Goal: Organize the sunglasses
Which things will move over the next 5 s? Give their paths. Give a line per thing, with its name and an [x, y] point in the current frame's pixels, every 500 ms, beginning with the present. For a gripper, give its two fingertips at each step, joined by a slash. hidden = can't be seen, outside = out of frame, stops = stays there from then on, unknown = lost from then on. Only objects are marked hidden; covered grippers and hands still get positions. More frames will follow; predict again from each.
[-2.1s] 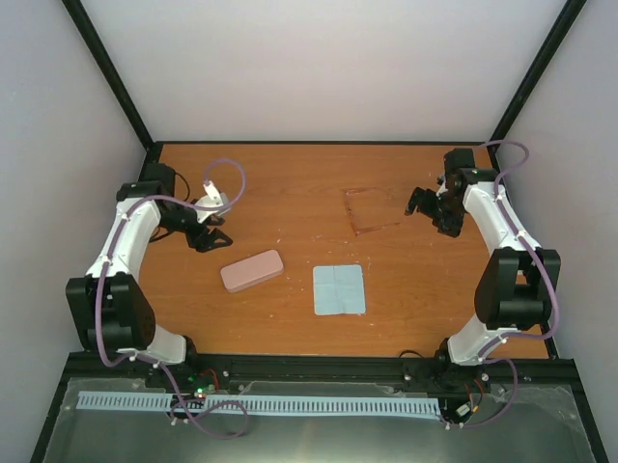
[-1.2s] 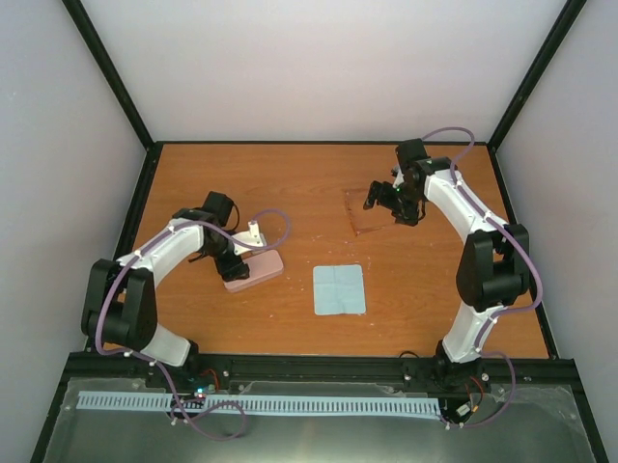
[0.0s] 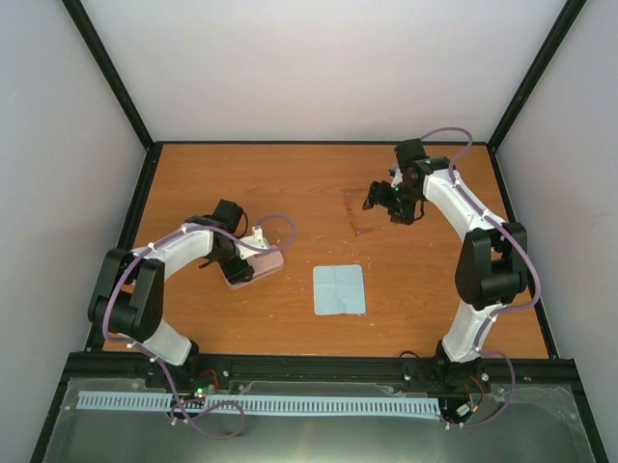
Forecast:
pink glasses case: [253, 267] [279, 238] [291, 224] [296, 218] [298, 215] [300, 212] [301, 207] [299, 204] [298, 208] [291, 227] [283, 220]
left gripper: [251, 279]/[247, 260] [273, 251]/[267, 234] [285, 238]/[278, 221] [291, 231]/[282, 214] [293, 227]/[284, 210] [294, 224]/[285, 207] [295, 220]/[286, 203] [296, 216]/[288, 199] [298, 215]/[291, 198] [288, 187]/[282, 176] [267, 186]/[254, 171]
right gripper: [364, 209]/[391, 222] [342, 201]/[356, 210] [331, 200]/[340, 208] [324, 203]/[334, 210] [322, 204]/[331, 210] [324, 203]/[329, 208] [326, 200]/[328, 204] [325, 200]/[325, 204] [321, 206]/[324, 210] [320, 226]/[322, 230] [314, 222]/[317, 226]

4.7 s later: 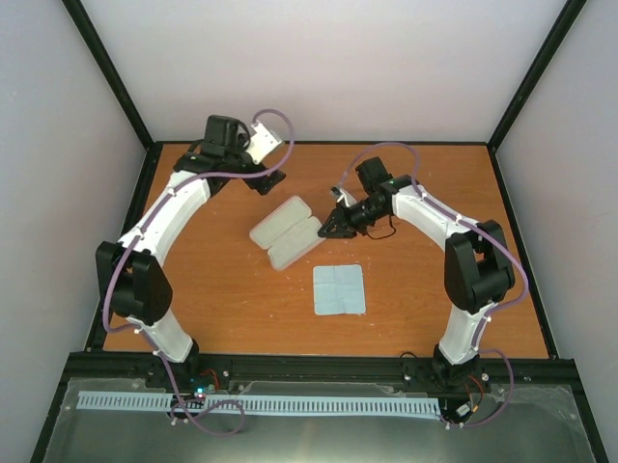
pink glasses case: [288, 232] [281, 213] [277, 202] [277, 203] [282, 194] [287, 198] [291, 213] [295, 228] stops
left gripper: [285, 176]/[278, 168] [258, 191]/[243, 173] [258, 201]/[246, 190] [256, 200]/[253, 195] [263, 190]/[260, 185] [269, 192]/[267, 188] [275, 204]/[273, 201] [280, 217]/[278, 213] [281, 218]/[279, 214] stops
right gripper: [319, 232]/[321, 236] [312, 217]/[315, 221] [308, 208]/[311, 212] [308, 207]/[311, 212] [306, 207]/[319, 218] [316, 205]/[334, 218] [335, 201]/[354, 215] [353, 197]/[373, 212] [354, 200]/[371, 212] [352, 204]/[366, 212] [321, 221]/[324, 224]

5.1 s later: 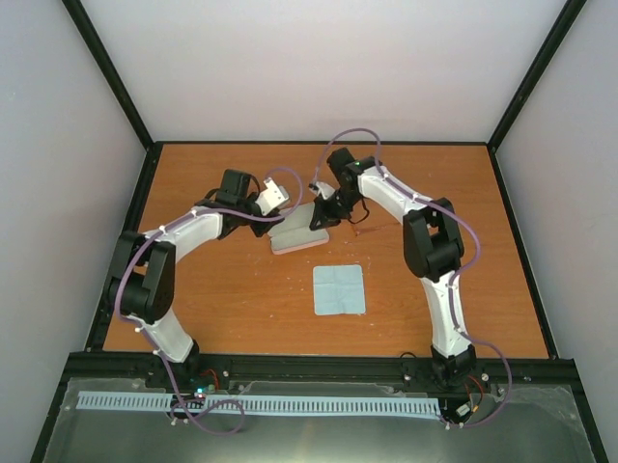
left gripper: [279, 223]/[278, 217] [270, 222]/[275, 211] [275, 225]/[280, 215] [280, 228]/[285, 219] [285, 231]/[290, 223] [290, 234]/[295, 227] [295, 237]/[300, 230] [300, 240]/[304, 234] [305, 243]/[309, 238] [309, 245]/[313, 240] [311, 247]/[315, 242]
right gripper: [310, 227]/[314, 230] [310, 247]/[314, 250] [316, 249]/[320, 252] [321, 251]/[325, 254] [327, 254]/[331, 256] [333, 256]/[337, 258] [338, 258]/[343, 260] [344, 260]/[349, 262] [350, 263]/[354, 265] stops

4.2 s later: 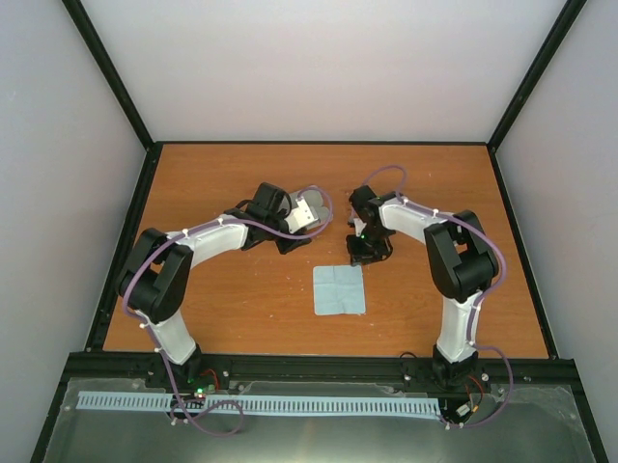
light blue cleaning cloth: [339, 289] [340, 287] [341, 284] [343, 281] [344, 278] [345, 276] [347, 273] [348, 270] stops
left gripper: [307, 244]/[311, 239] [310, 246]/[314, 241] [312, 247]/[316, 243] [315, 249]/[319, 244] [317, 250]/[322, 246] [320, 252]/[324, 247] [322, 253]/[327, 249] [325, 255]/[329, 251] stops
right gripper: [351, 263]/[356, 265] [352, 262]/[357, 264] [353, 261]/[358, 262] [354, 259]/[359, 261] [355, 258]/[359, 260] [356, 256]/[360, 258] stops

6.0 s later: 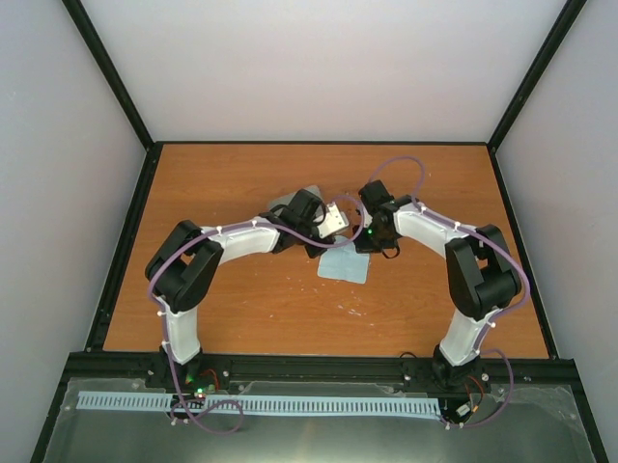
left gripper: [330, 243]/[333, 239] [325, 252]/[328, 250] [321, 258]/[324, 255] [318, 262]/[321, 258] [317, 262]/[320, 258] [317, 261]/[320, 257] [317, 260]/[320, 256] [315, 256]/[319, 251] [313, 252]/[318, 246] stops
right gripper: [356, 250]/[360, 252] [356, 258]/[360, 259] [356, 265]/[360, 267] [355, 270]/[359, 272] [354, 274]/[358, 277] [351, 277]/[356, 279] [349, 279]/[354, 282] [345, 274]/[350, 277] [341, 271]/[346, 274] [336, 269]/[341, 272] [332, 271]/[337, 273]

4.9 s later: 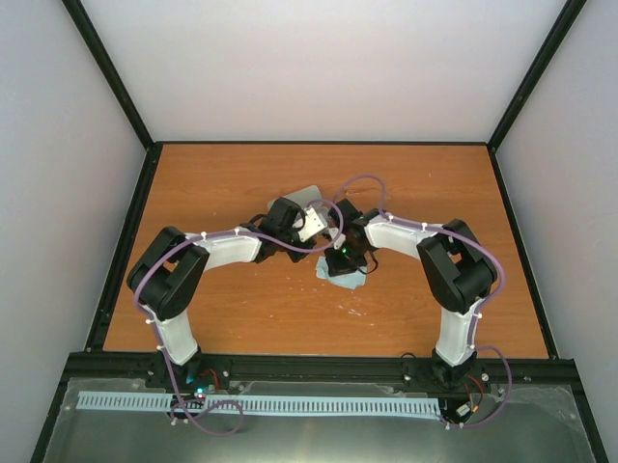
light blue cleaning cloth: [342, 272] [340, 273] [340, 273] [340, 273] [339, 273] [339, 273] [339, 273] [338, 267] [333, 253] [326, 238] [322, 228]
left gripper: [311, 249]/[316, 243] [315, 251]/[320, 246] [318, 255]/[322, 250] [318, 255]/[322, 250] [320, 258]/[324, 254] [321, 265]/[324, 261] [322, 261]/[324, 258] [319, 257]/[322, 254] [312, 247]/[316, 243] [305, 239]/[309, 235] [300, 233]/[304, 230]
right gripper: [328, 274]/[333, 276] [356, 251]/[362, 254] [356, 266]/[362, 268] [357, 270]/[362, 271] [359, 271]/[362, 273] [359, 271]/[362, 273] [359, 271]/[362, 273] [356, 263]/[359, 265] [350, 246]/[353, 248] [343, 229]/[345, 231] [338, 219]/[341, 221]

